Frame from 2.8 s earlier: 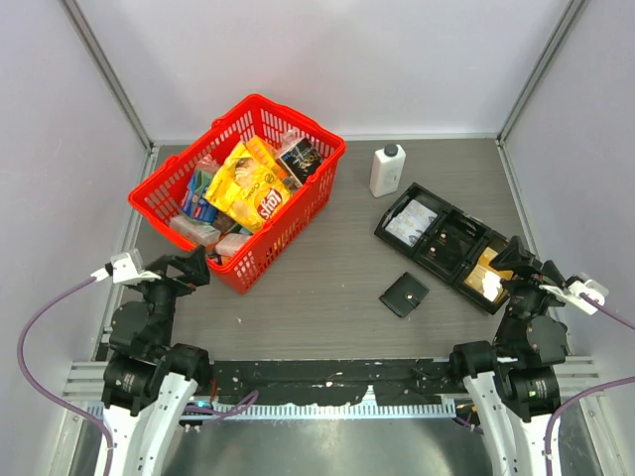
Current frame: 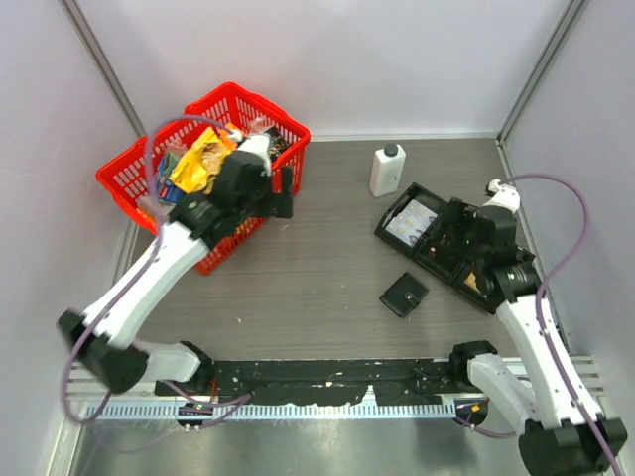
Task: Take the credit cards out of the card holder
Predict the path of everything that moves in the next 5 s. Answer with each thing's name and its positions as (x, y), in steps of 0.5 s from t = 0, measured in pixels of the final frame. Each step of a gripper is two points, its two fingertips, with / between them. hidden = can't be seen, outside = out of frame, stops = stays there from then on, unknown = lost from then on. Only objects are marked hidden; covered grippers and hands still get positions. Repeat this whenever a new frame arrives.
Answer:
black three-compartment tray: (449, 247) (449, 247) (444, 247) (408, 235) (377, 224) stops
black card holder: (404, 295) (404, 295) (404, 295) (404, 295) (404, 295) (402, 294) (391, 293) (359, 294) (340, 295) stops
robot's left gripper: (252, 198)/(290, 200) (215, 214)/(254, 215) (212, 210)/(252, 212) (211, 210)/(251, 211) (209, 210)/(250, 211) (208, 210)/(248, 210) (209, 210)/(249, 211) (215, 211)/(255, 214) (231, 214)/(269, 217) (262, 258)/(296, 256) (274, 288)/(305, 283)
robot's right gripper: (439, 223)/(474, 235) (422, 218)/(455, 228) (402, 228)/(432, 232) (358, 231)/(387, 226) (334, 215)/(363, 205) (383, 235)/(419, 238) (403, 291)/(430, 300) (349, 297)/(372, 294) (335, 285)/(357, 281) (332, 289)/(345, 288) (336, 293)/(348, 292)

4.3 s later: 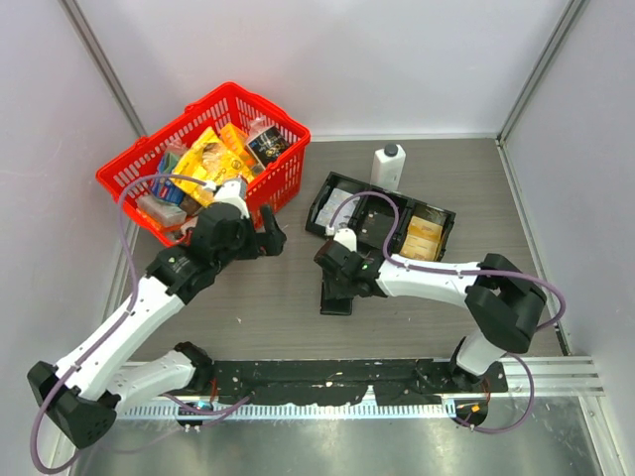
robot's left gripper: (250, 239)/(285, 236) (271, 285)/(302, 281) (283, 287)/(312, 282) (301, 283)/(325, 279) (316, 288)/(330, 285) (316, 303)/(329, 300) (316, 296)/(329, 291) (322, 297)/(330, 294) (326, 296)/(326, 296) stops
robot's right gripper: (330, 290)/(343, 288) (335, 290)/(347, 289) (341, 292)/(354, 291) (339, 296)/(347, 295) (340, 294)/(351, 293) (343, 292)/(353, 291) (340, 291)/(349, 289) (342, 289)/(348, 288) (344, 288)/(344, 288) (342, 291)/(349, 290) (348, 286)/(354, 285)

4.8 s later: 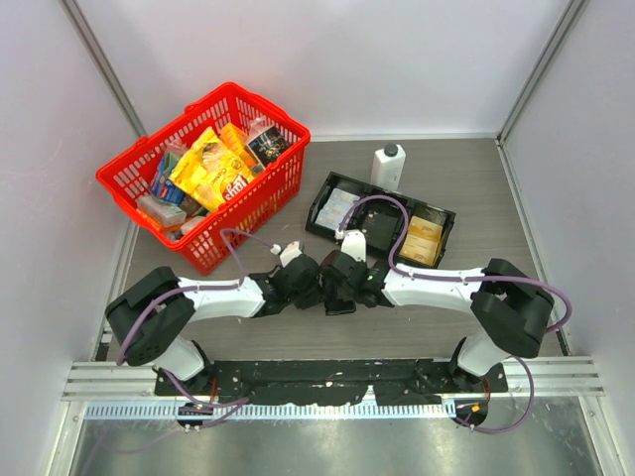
robot's left gripper: (326, 297)/(326, 297) (325, 297)/(325, 297) (326, 297)/(326, 297) (324, 297)/(324, 297) (322, 298)/(322, 298) (320, 299)/(320, 299) (320, 299)/(320, 299) (318, 299)/(319, 299) (305, 289)/(340, 288) (309, 289)/(344, 294) (313, 292)/(347, 297)
robot's right gripper: (341, 288)/(350, 287) (349, 290)/(358, 289) (338, 292)/(352, 290) (354, 289)/(356, 289) (371, 289)/(380, 289) (355, 289)/(371, 289) (345, 289)/(365, 289) (361, 296)/(362, 296) (358, 299)/(358, 299) stops

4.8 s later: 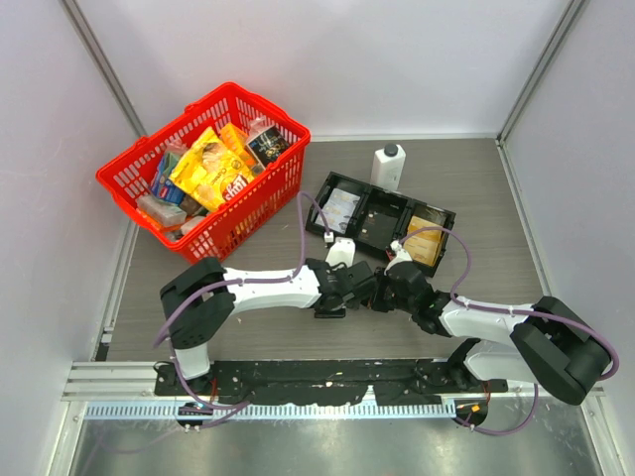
robot's left gripper: (313, 291)/(347, 296) (313, 292)/(344, 297) (305, 285)/(325, 286) (292, 296)/(293, 296) (300, 299)/(301, 299) (305, 302)/(305, 302) (302, 302)/(306, 300) (277, 298)/(297, 291) (274, 293)/(294, 287) (281, 290)/(310, 285) (289, 282)/(321, 280)
robot's right gripper: (355, 297)/(355, 297) (355, 298)/(355, 298) (356, 299)/(356, 299) (357, 297)/(358, 297) (346, 273)/(355, 274) (331, 292)/(345, 293) (306, 297)/(318, 296) (299, 290)/(316, 286) (297, 302)/(314, 300) (318, 267)/(345, 260) (355, 269)/(381, 269)

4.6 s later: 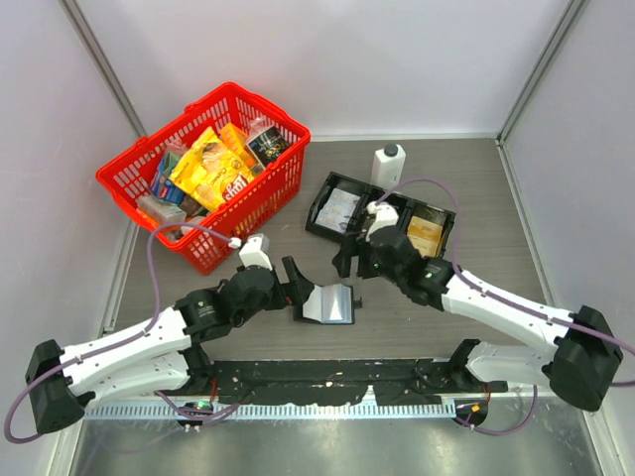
robot's left gripper: (281, 288)/(312, 284) (291, 282)/(324, 281) (289, 289)/(319, 288) (285, 301)/(310, 298) (290, 304)/(305, 302) (295, 304)/(303, 303) stops
robot's right gripper: (336, 260)/(364, 256) (350, 274)/(378, 271) (338, 281)/(357, 278) (330, 288)/(345, 285) (331, 286)/(346, 283) (332, 287)/(347, 284) (331, 289)/(344, 286) (334, 288)/(350, 285) (332, 290)/(347, 288) (333, 291)/(349, 288) (324, 298)/(338, 295)

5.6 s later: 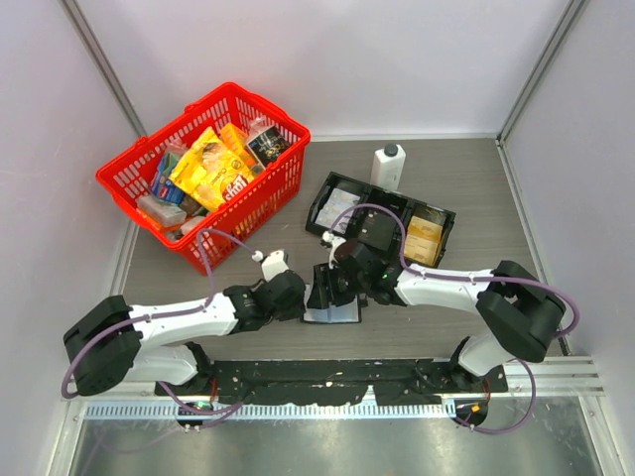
robot's left gripper: (302, 305)/(302, 305) (299, 302)/(303, 301) (274, 293)/(301, 284) (272, 320)/(296, 307) (285, 309)/(309, 302) (277, 308)/(303, 303) (288, 310)/(306, 307) (294, 313)/(298, 312) (296, 312)/(296, 312) (298, 312)/(298, 312) (311, 311)/(311, 311)
robot's right gripper: (309, 305)/(322, 302) (309, 293)/(326, 289) (330, 288)/(350, 284) (331, 301)/(348, 301) (331, 307)/(347, 308) (333, 305)/(348, 305) (330, 302)/(344, 302) (329, 302)/(342, 302) (326, 303)/(338, 303) (325, 307)/(337, 307) (306, 299)/(317, 299)

